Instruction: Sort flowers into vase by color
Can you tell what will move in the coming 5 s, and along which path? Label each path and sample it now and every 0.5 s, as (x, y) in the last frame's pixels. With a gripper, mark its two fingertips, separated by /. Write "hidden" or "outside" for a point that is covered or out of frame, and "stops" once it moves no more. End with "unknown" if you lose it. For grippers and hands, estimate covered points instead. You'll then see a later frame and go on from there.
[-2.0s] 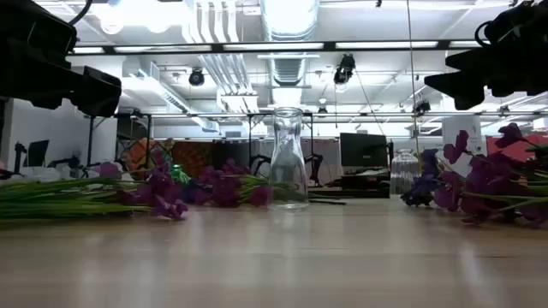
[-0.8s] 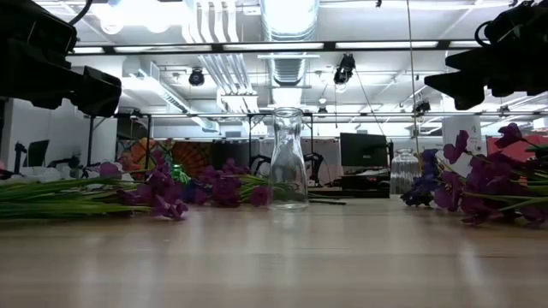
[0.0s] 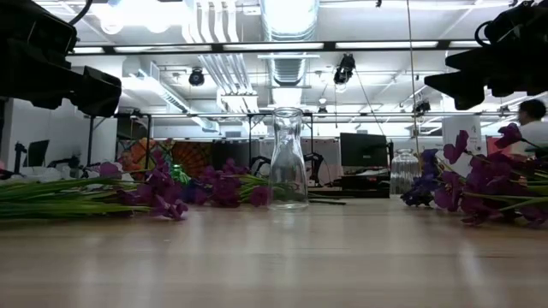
robot's left gripper: (114, 92)/(84, 84) (114, 92)/(84, 84) (114, 92)/(84, 84) (128, 47)/(105, 24) (139, 36)/(122, 8) (155, 81)/(151, 56) (147, 88)/(151, 61) (129, 96)/(141, 71) (54, 126)/(75, 110) (39, 152)/(60, 155) (56, 163)/(78, 169)
robot's right gripper: (446, 71)/(426, 88) (446, 70)/(426, 88) (446, 71)/(426, 88) (445, 71)/(425, 82) (444, 65)/(425, 77) (444, 60)/(425, 78) (444, 60)/(425, 78) (439, 60)/(424, 84) (432, 64)/(422, 89) (432, 64)/(422, 90) (426, 70)/(418, 94)

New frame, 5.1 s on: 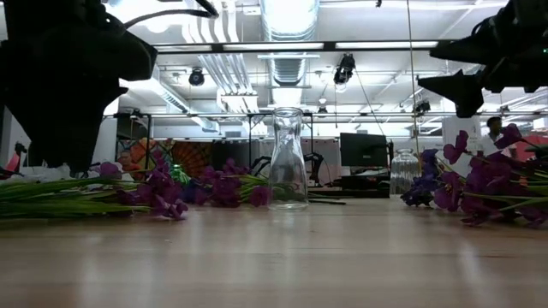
purple flower bunch: (107, 193) (107, 193) (105, 191) (103, 188) (128, 91) (150, 10) (214, 7) (278, 4) (265, 9) (201, 4) (198, 31)
robot's left gripper: (59, 164)/(80, 170) (57, 186)/(75, 199) (57, 201)/(71, 215) (63, 201)/(63, 201) (114, 99)/(114, 99) (173, 14)/(173, 13) outside outside outside outside (204, 48)/(204, 48)
robot's right gripper: (427, 65)/(418, 90) (412, 43)/(404, 67) (406, 45)/(400, 66) (406, 45)/(400, 66) (407, 46)/(400, 66) (409, 49)/(402, 69) (410, 74)/(403, 90) (408, 66)/(400, 83) (406, 62)/(399, 79) (403, 66)/(399, 84) (401, 69)/(399, 87)

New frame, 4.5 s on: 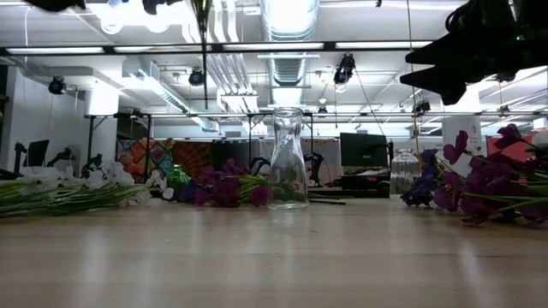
purple flower bunch: (201, 4) (198, 31) (194, 58) (193, 70) (193, 73) (194, 76) (196, 81) (199, 86) (199, 86) (196, 99) (205, 113)
robot's left gripper: outside (204, 48)/(204, 48) (193, 61)/(194, 61) (191, 71)/(191, 71) (193, 70)/(193, 70) (195, 75)/(195, 75) (198, 81)/(198, 81) (197, 83)/(198, 83) (196, 84)/(199, 84) (192, 95)/(197, 94) (176, 105)/(186, 104)
robot's right gripper: (403, 66)/(399, 84) (401, 69)/(399, 87) (394, 94)/(399, 108) (390, 90)/(395, 104) stops

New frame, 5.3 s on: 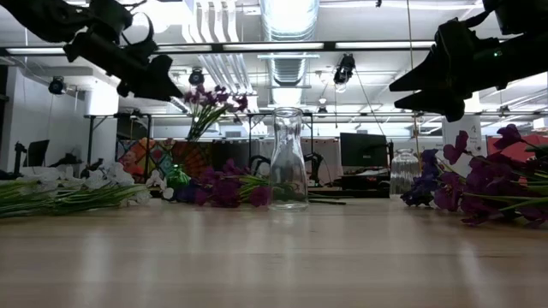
robot's left gripper: (171, 97)/(181, 94) (176, 73)/(182, 67) (165, 84)/(167, 74) (162, 80)/(162, 67) (162, 80)/(162, 66) (159, 75)/(157, 58) (163, 78)/(162, 62) (169, 78)/(168, 63) (161, 95)/(161, 82) (162, 92)/(160, 79) (163, 89)/(162, 76)
robot's right gripper: (390, 89)/(394, 104) (381, 74)/(383, 93) (384, 96)/(391, 112) (415, 69)/(425, 87) (470, 83)/(484, 95) (492, 81)/(509, 95) outside outside outside outside outside

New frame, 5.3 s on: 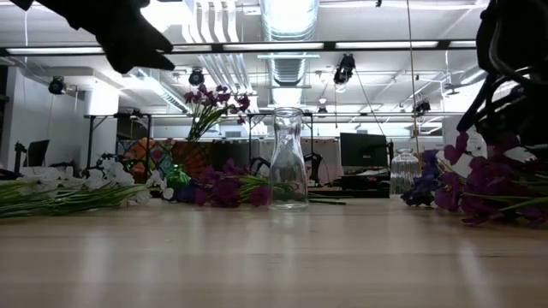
white flower bunch: hidden hidden hidden (497, 178) (475, 147) (450, 68) (400, 26) (366, 0) (320, 0) (301, 0) (301, 0)
dark blue flower bunch: (445, 184) (445, 184) (444, 180) (442, 175) (406, 180) (404, 191) stops
purple flower bunch: (501, 186) (502, 186) (499, 185) (497, 184) (489, 186) stops
robot's left gripper: (173, 65)/(171, 50) (178, 67)/(177, 53) (180, 70)/(179, 56) stops
robot's right gripper: outside outside outside outside outside (462, 68)/(463, 69) (407, 31)/(408, 32) outside outside outside outside

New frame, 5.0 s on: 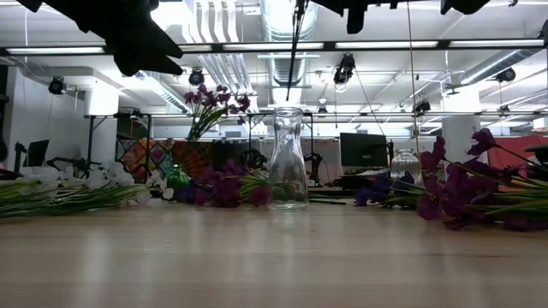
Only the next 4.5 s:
white flower bunch: (301, 0) (294, 3) (290, 14) (286, 30) (277, 57) (264, 79) stops
robot's left gripper: (181, 70)/(181, 57) (181, 70)/(181, 57) (181, 71)/(181, 57) (180, 72)/(180, 59) (180, 72)/(180, 59) (172, 86)/(174, 72) (146, 98)/(146, 81) (130, 111)/(129, 95) (129, 124)/(128, 112) (134, 120)/(133, 111)
robot's right gripper: outside (292, 7)/(292, 8) (289, 17)/(289, 19) (288, 23)/(293, 32) (290, 32)/(297, 46) (295, 42)/(305, 59) (312, 49)/(322, 63) (368, 87)/(379, 96) (412, 129)/(428, 135) (407, 160)/(429, 167)

